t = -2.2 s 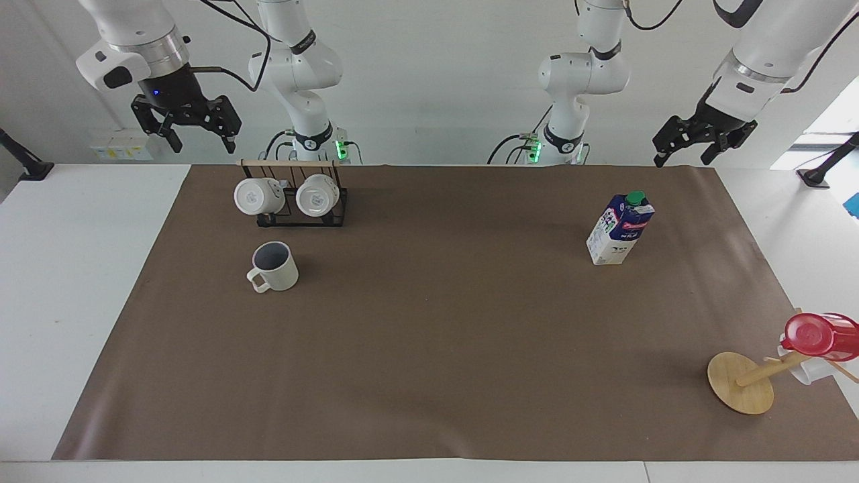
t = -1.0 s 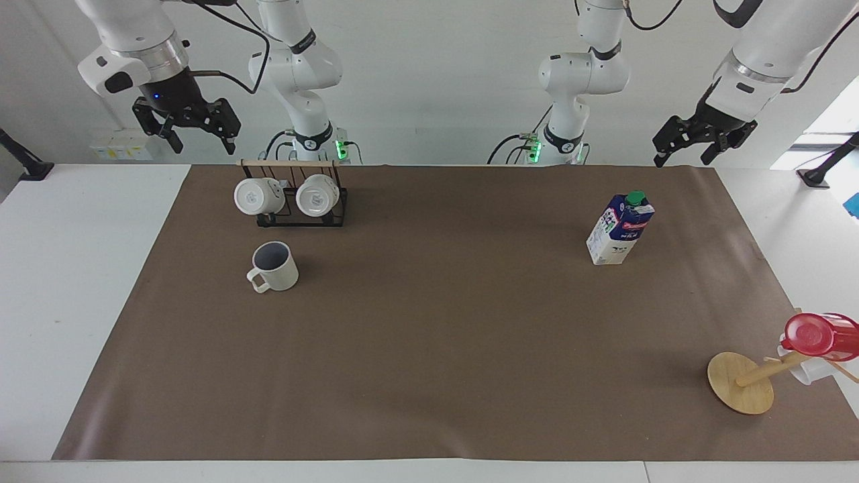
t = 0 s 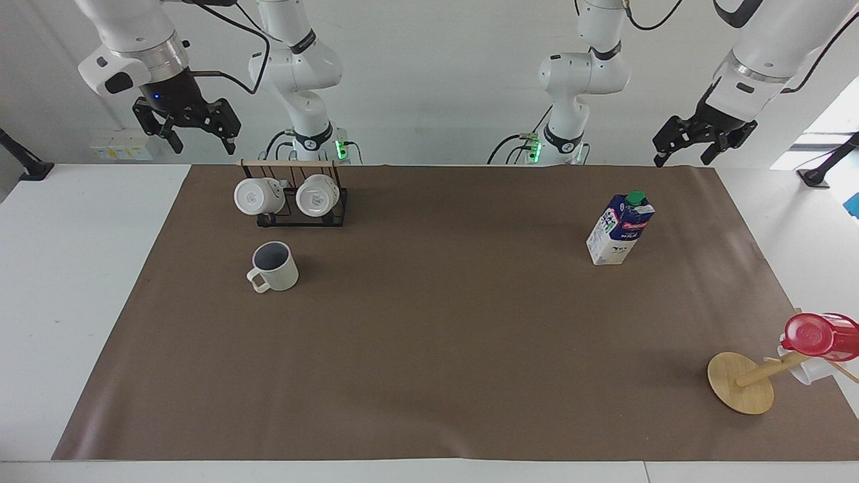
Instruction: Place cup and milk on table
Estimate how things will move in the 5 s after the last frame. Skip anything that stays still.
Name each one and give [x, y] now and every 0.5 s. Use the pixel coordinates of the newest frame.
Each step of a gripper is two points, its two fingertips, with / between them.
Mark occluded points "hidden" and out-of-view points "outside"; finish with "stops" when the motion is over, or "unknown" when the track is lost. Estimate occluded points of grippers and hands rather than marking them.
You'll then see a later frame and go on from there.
white mug with dark interior: [274, 267] [274, 267] [274, 267] [274, 267] [274, 267] [274, 267] [274, 267] [274, 267] [271, 271] [277, 269] [323, 257]
robot's left gripper: [661, 164]/[704, 161] [661, 164]/[704, 161] [661, 164]/[704, 161] [661, 164]/[704, 161] [661, 164]/[704, 161] [661, 164]/[704, 161] [660, 163]/[704, 161] [660, 163]/[703, 161] [657, 163]/[701, 161] [646, 164]/[688, 162] [639, 172]/[680, 171]
robot's right gripper: [181, 150]/[230, 151] [179, 144]/[228, 145] [181, 141]/[231, 142] [217, 184]/[263, 182] [240, 221]/[283, 218] [261, 247]/[301, 243] [270, 260]/[308, 256] [274, 265]/[306, 262] [289, 269]/[291, 269] [290, 268]/[292, 268] [340, 257]/[341, 257]

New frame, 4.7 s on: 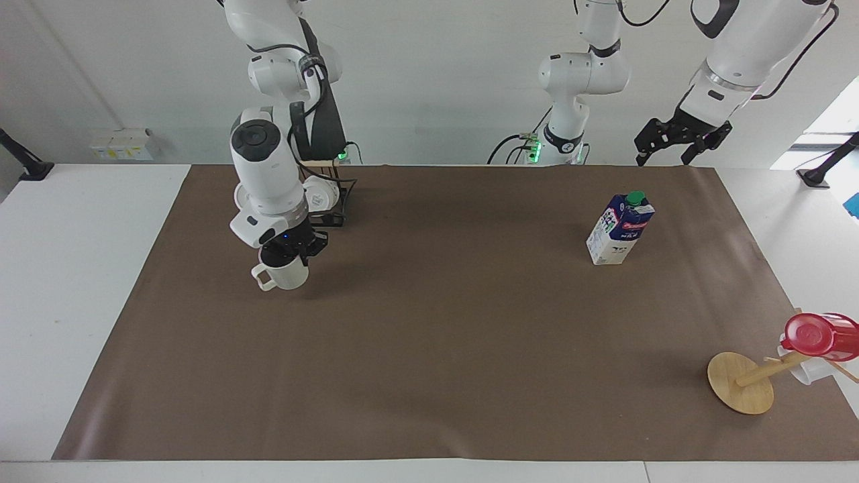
white mug with dark interior: [282, 266] [346, 252] [398, 242] [416, 247] [425, 247] stops
blue and white milk carton: [619, 229] [619, 229] [619, 229] [619, 229] [619, 229] [619, 229] [620, 228] [624, 221] [594, 212] [550, 210] [513, 220]
robot's left gripper: [643, 163]/[684, 161] [637, 179]/[678, 180] [622, 201]/[661, 202] [613, 212]/[650, 213] [612, 213]/[649, 215] [614, 215]/[645, 216] [620, 216]/[640, 217] [626, 208]/[645, 208] [597, 197]/[616, 197] [550, 194]/[569, 192] [501, 205]/[519, 204]
robot's right gripper: [302, 264]/[304, 264] [366, 251]/[368, 251] [418, 239]/[420, 239] [440, 245]/[442, 245] [439, 248]/[440, 248] [443, 246]/[445, 246] [443, 246]/[445, 246] [430, 248]/[456, 243] [418, 236]/[456, 230] [371, 213]/[413, 211] [312, 192]/[353, 194]

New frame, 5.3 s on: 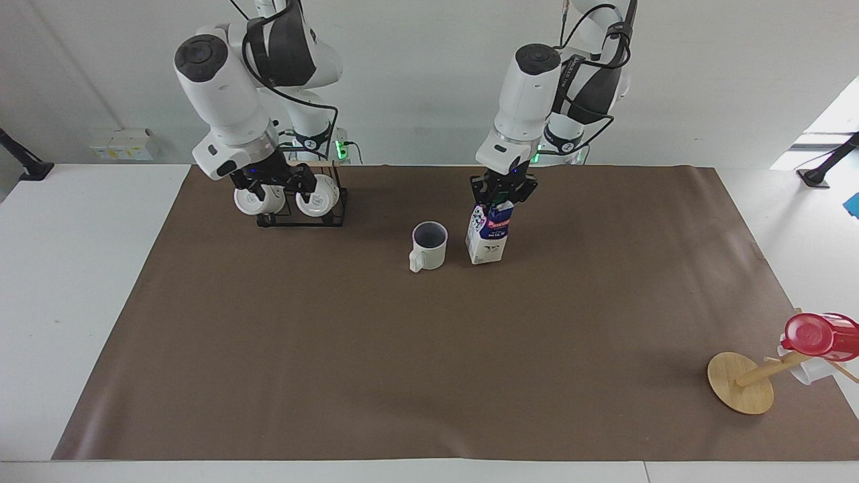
robot's left gripper: [487, 214]/[505, 213] [481, 220]/[497, 218] [479, 221]/[500, 220] [476, 211]/[514, 209] [513, 200]/[554, 196] [600, 184]/[645, 182] [632, 165]/[678, 164] [646, 161]/[693, 160] stops
robot's right gripper: [266, 198]/[307, 200] [219, 200]/[259, 203] [185, 200]/[228, 204] [164, 175]/[212, 179] [163, 132]/[213, 135] [171, 138]/[221, 141] [174, 139]/[223, 141] stops

